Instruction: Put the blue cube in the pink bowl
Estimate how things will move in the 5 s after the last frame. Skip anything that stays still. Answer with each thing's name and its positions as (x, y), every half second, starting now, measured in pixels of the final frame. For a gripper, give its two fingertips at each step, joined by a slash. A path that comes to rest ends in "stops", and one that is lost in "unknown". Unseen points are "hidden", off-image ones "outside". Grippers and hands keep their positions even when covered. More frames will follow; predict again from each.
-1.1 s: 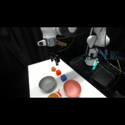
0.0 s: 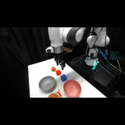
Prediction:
blue cube: (64, 78) (64, 78) (64, 78) (64, 78) (64, 78) (64, 78) (64, 78) (63, 77) (63, 75) (62, 69) (62, 65)
gripper: (58, 65)/(63, 69) (59, 68)/(64, 72) (61, 69)/(65, 74) (61, 72)/(66, 76) (61, 73)/(66, 78) (62, 75)/(66, 79) (62, 75)/(65, 80) (62, 77)/(64, 79) (62, 74)/(64, 76) (61, 68)/(63, 70) (61, 63)/(63, 65)

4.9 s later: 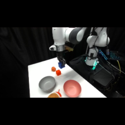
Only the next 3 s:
blue cube: (62, 65) (63, 66) (66, 70) (69, 77) (70, 83) (71, 87) (72, 88)
gripper: (61, 64)/(63, 66) (61, 64)/(63, 66) (64, 68)/(68, 71) (68, 75)/(72, 78) (69, 82)/(73, 85) (68, 85)/(74, 88) (67, 83)/(75, 87)

